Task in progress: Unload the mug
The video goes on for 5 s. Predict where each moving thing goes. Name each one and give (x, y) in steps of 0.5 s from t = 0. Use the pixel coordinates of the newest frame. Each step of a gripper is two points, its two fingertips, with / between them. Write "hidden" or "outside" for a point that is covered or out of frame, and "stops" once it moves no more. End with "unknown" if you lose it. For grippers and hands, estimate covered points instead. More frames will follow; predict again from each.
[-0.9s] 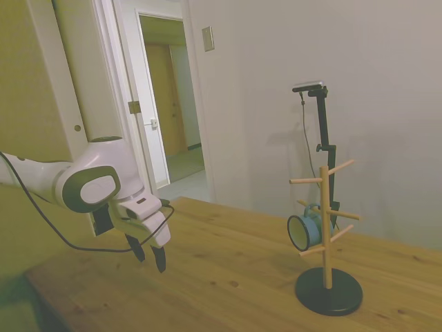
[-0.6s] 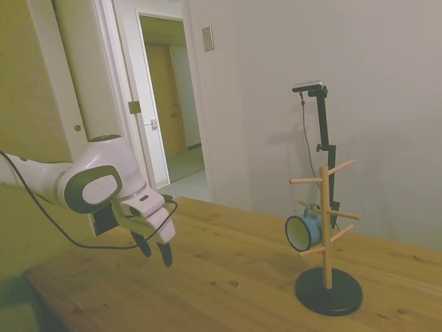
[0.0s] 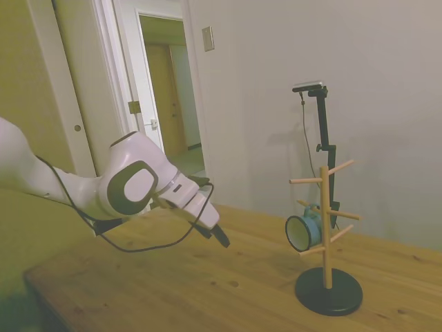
gripper: (228, 244)/(211, 236) (258, 231)/(242, 224) (278, 224)/(264, 217) (289, 223)/(275, 215) (298, 227)/(283, 218) (307, 231)/(293, 222) (310, 233)/(296, 224) (308, 231)/(299, 226) (303, 228)/(302, 227) (301, 226)/(301, 226) (299, 221)/(299, 221)

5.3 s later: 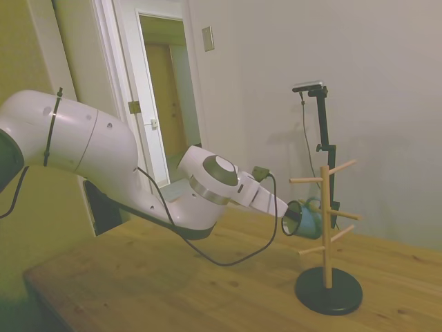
blue enamel mug: (302, 219) (300, 216) (294, 210) (283, 198) (261, 195) (237, 208) (218, 224) (221, 245) (227, 251) stops
gripper: (298, 218)/(298, 218) (296, 214)/(296, 214) (288, 206)/(288, 206) (276, 194)/(276, 194) (252, 192)/(252, 192) (221, 203)/(221, 203) (207, 222)/(207, 222) (210, 242)/(210, 242) (217, 248)/(217, 248) stops

